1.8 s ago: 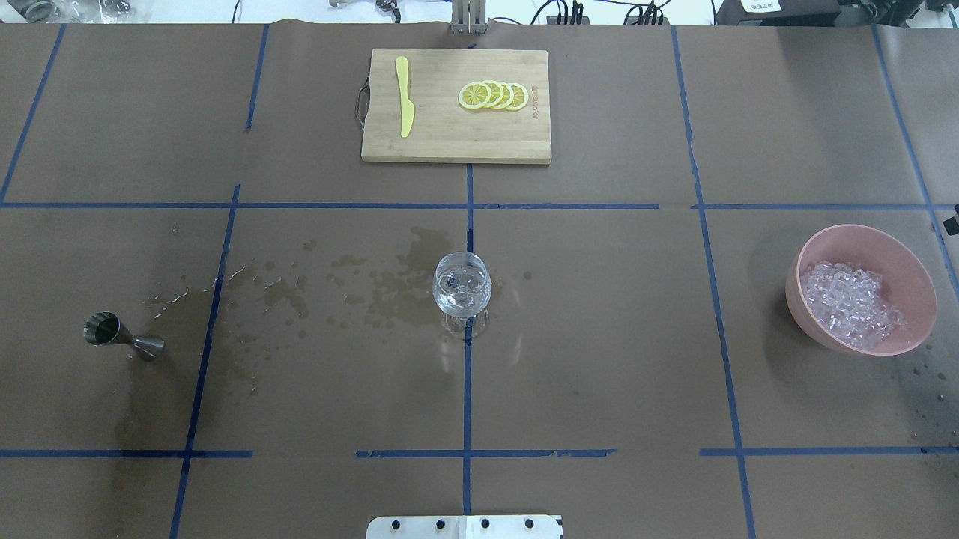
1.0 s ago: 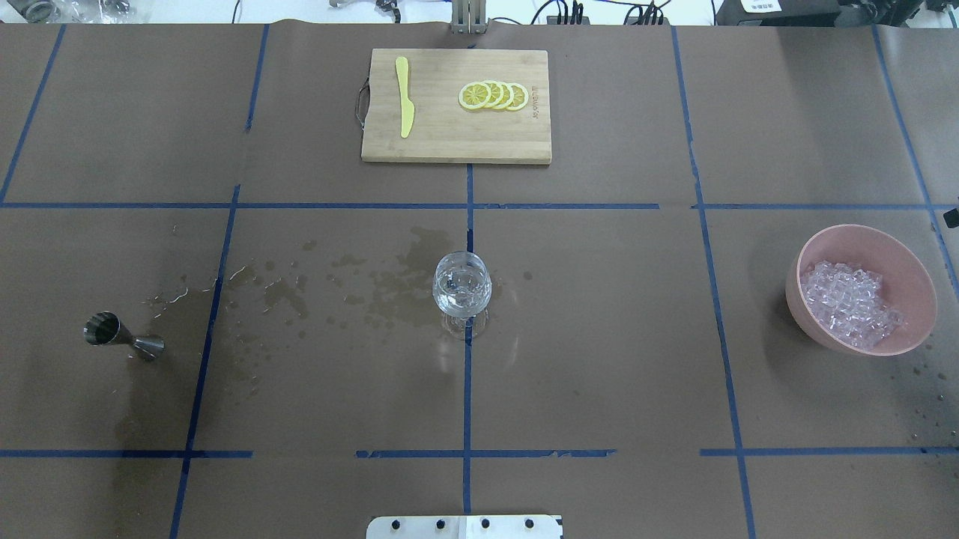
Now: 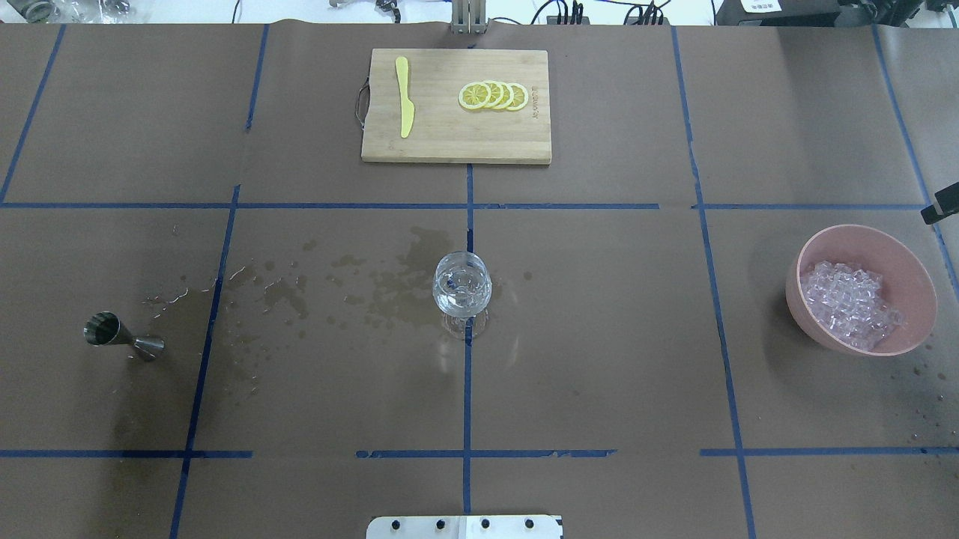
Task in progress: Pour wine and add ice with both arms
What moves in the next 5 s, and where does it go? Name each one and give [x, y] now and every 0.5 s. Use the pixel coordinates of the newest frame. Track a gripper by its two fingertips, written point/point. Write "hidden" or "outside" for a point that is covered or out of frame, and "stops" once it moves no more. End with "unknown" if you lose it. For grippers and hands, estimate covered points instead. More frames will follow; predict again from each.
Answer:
robot's left gripper: outside [15, 221]/[54, 240] [59, 209]/[109, 227] [73, 254]/[131, 260] [56, 281]/[119, 286] [62, 305]/[123, 309] [67, 317]/[128, 322] [81, 322]/[141, 328] [97, 323]/[154, 329] [103, 321]/[155, 324] [107, 321]/[155, 324]
robot's right gripper: [928, 216]/outside [927, 222]/outside [913, 231]/outside stops

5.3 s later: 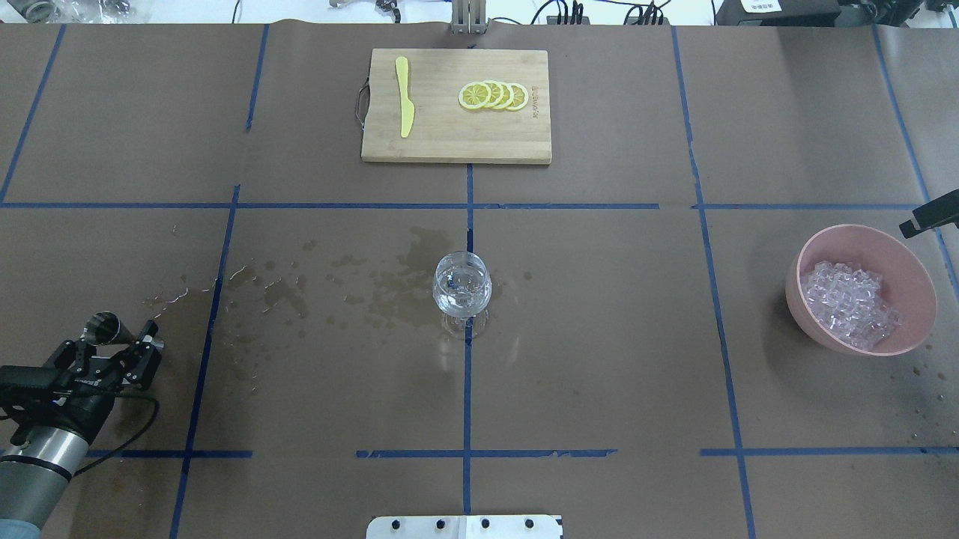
steel jigger: [121, 335] [121, 335] [124, 335] [123, 335] [129, 331] [149, 322] [170, 312] [199, 304] [252, 292] [304, 278] [357, 272]
robot's left gripper: [112, 322]/[155, 325] [127, 329]/[156, 331] [135, 331]/[154, 333] [130, 328]/[153, 330] [132, 325]/[145, 326] [133, 319]/[146, 320] [147, 303]/[160, 306] [219, 291]/[234, 296] [269, 274]/[285, 279] [322, 260]/[338, 266] [351, 258]/[366, 265]

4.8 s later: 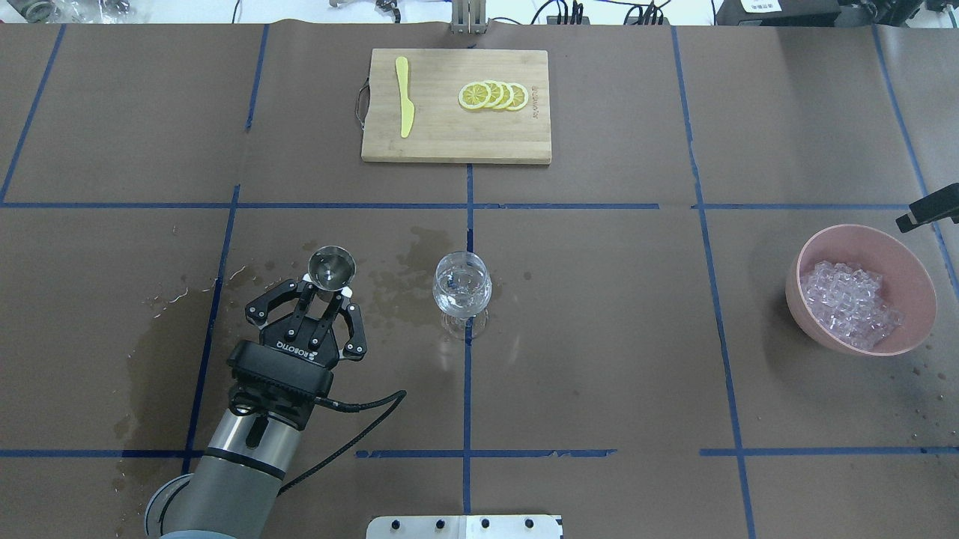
steel jigger: [334, 274] [382, 267] [406, 255] [418, 249] [415, 246] [412, 243] [405, 235] [400, 231] [391, 225] [302, 231] [151, 247]
robot's left gripper: [334, 259]/[350, 266] [370, 253]/[385, 260] [393, 240]/[407, 248] [407, 238]/[419, 247] [410, 229]/[419, 239] [409, 222]/[415, 233] [403, 213]/[406, 223] [400, 210]/[399, 220] [385, 197]/[386, 207] [269, 191]/[280, 200] [131, 223]/[146, 231]
robot's right gripper: [903, 225]/[954, 216] [902, 225]/[953, 216] [902, 225]/[953, 216] [902, 225]/[953, 216] [900, 223]/[951, 214] [900, 222]/[950, 212] [900, 222]/[950, 213] [901, 223]/[951, 215] [900, 223]/[951, 215] [889, 206]/[941, 201] [882, 192]/[935, 187]

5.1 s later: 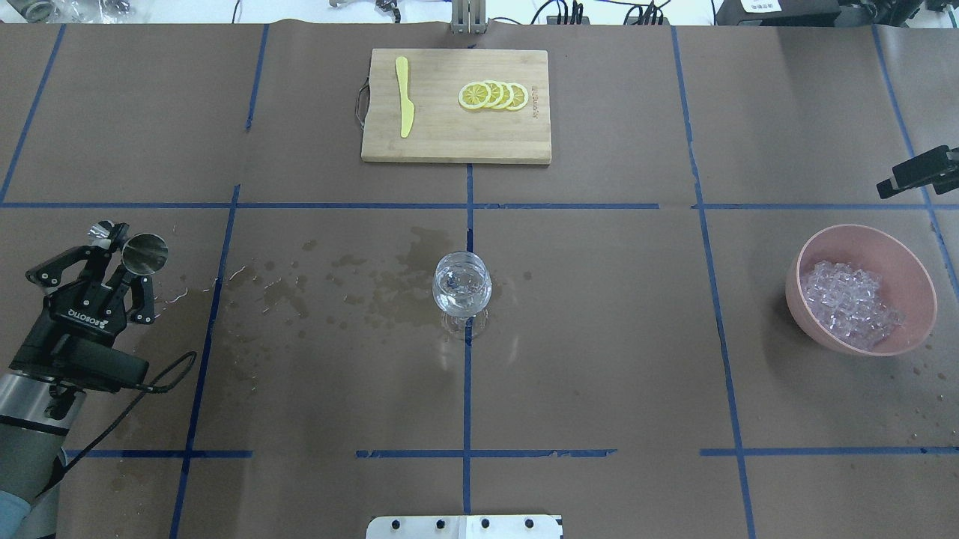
steel jigger: [132, 249] [82, 266] [62, 275] [50, 295] [66, 319] [73, 336] [76, 341] [81, 347] [86, 353] [91, 359] [95, 364]
robot's left gripper: [124, 225]/[139, 234] [81, 246]/[98, 252] [66, 258]/[83, 264] [54, 278]/[70, 285] [83, 309]/[96, 314] [89, 325]/[101, 329] [90, 330]/[102, 334] [95, 335]/[107, 340] [102, 343]/[114, 348] [108, 350]/[120, 354] [112, 354]/[124, 359]
robot's right gripper: [882, 191]/[935, 186] [882, 190]/[936, 185] [886, 195]/[940, 189] [888, 198]/[941, 192] [890, 200]/[944, 194] [893, 203]/[947, 198] stops

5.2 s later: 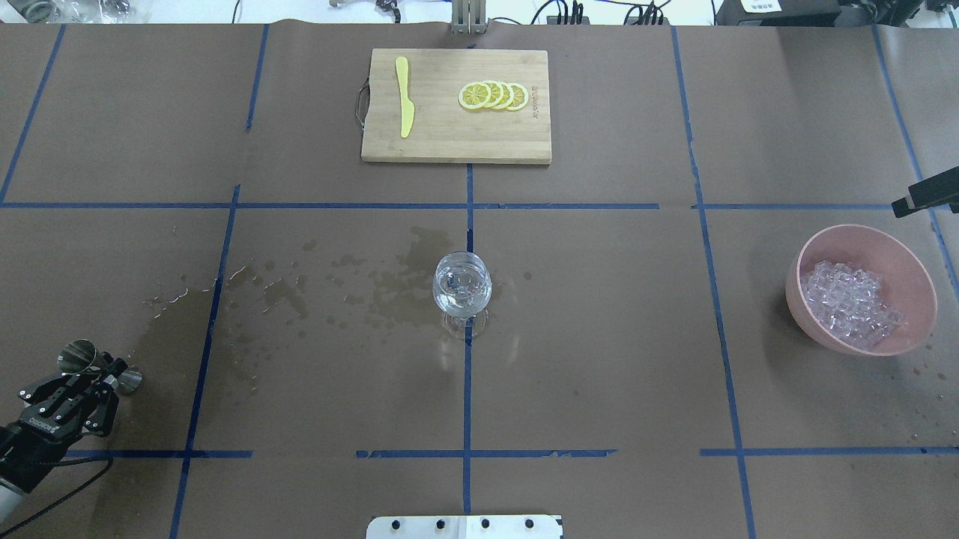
robot's left gripper: [113, 356]/[125, 361] [110, 357]/[128, 364] [90, 359]/[138, 381] [87, 372]/[131, 402] [54, 387]/[91, 425] [10, 384]/[46, 425] [15, 311]/[62, 346] [25, 200]/[77, 234] [10, 135]/[59, 163] [28, 187]/[68, 184] [6, 204]/[47, 210]
robot's right gripper: [897, 210]/[951, 205] [897, 210]/[951, 205] [897, 210]/[951, 205] [898, 210]/[952, 205] [902, 215]/[956, 210] [903, 217]/[958, 212] [905, 220]/outside [905, 219]/outside [902, 222]/[957, 216] [883, 254]/[937, 245] [860, 278]/[916, 273]

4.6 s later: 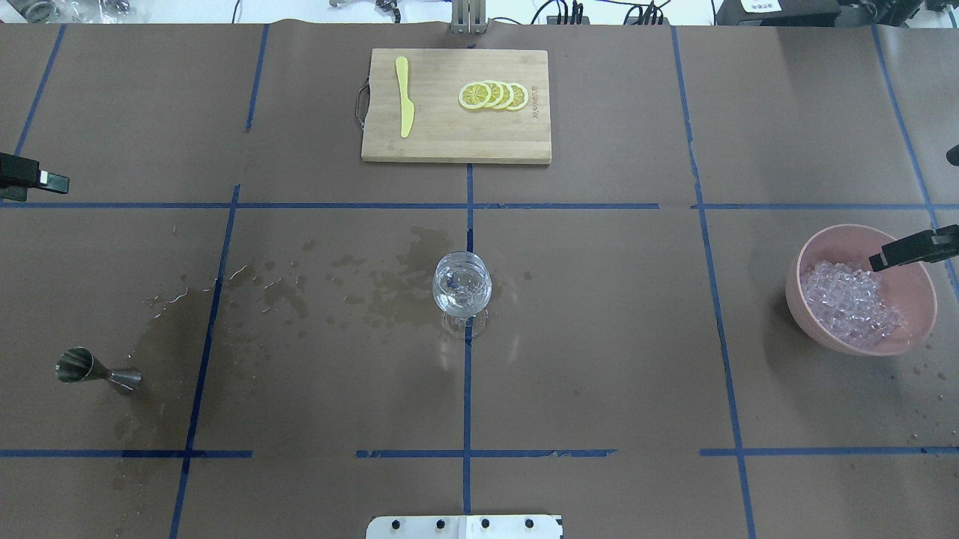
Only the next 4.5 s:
clear ice cube: [850, 299] [850, 299] [850, 299] [850, 299] [850, 299] [836, 291] [773, 250] [710, 210] [612, 219] [498, 250]
robot's left gripper: [28, 195]/[66, 189] outside/[35, 211] outside outside outside outside outside outside outside outside
robot's right gripper: [876, 263]/[930, 254] [855, 282]/[912, 278] [848, 293]/[905, 293] [829, 290]/[883, 289] [835, 290]/[866, 289] [850, 295]/[866, 294] [825, 242]/[842, 242] [720, 189]/[737, 194] [581, 206]/[599, 212] [474, 244]/[493, 251]

